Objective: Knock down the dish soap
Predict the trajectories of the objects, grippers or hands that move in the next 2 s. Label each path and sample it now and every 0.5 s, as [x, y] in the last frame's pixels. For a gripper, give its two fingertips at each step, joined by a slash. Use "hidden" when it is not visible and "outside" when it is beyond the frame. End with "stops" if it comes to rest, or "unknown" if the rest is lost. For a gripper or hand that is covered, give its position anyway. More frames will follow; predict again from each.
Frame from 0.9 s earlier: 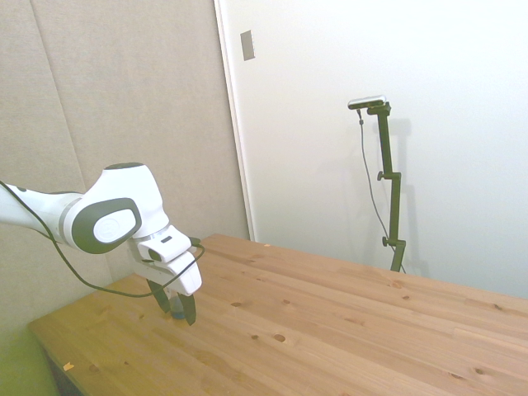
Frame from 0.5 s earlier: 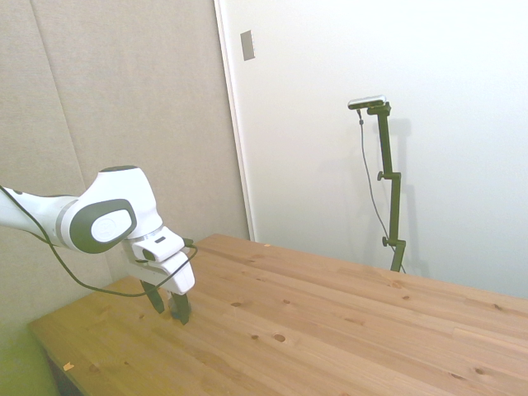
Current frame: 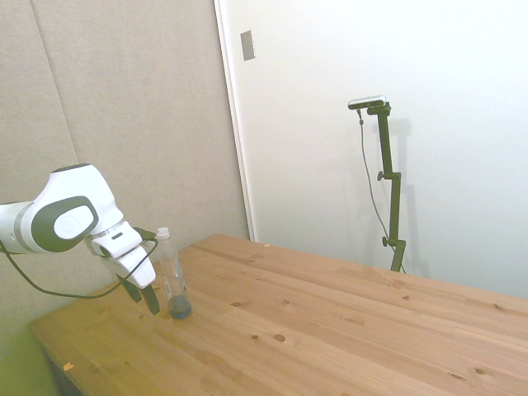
clear dish soap bottle: [173, 277] [173, 277] [173, 277] [174, 276] [218, 283]
gripper: [155, 307]/[139, 297] [151, 300]/[139, 288] [155, 289]/[145, 279] [158, 273]/[154, 269] [197, 262]/[197, 262]

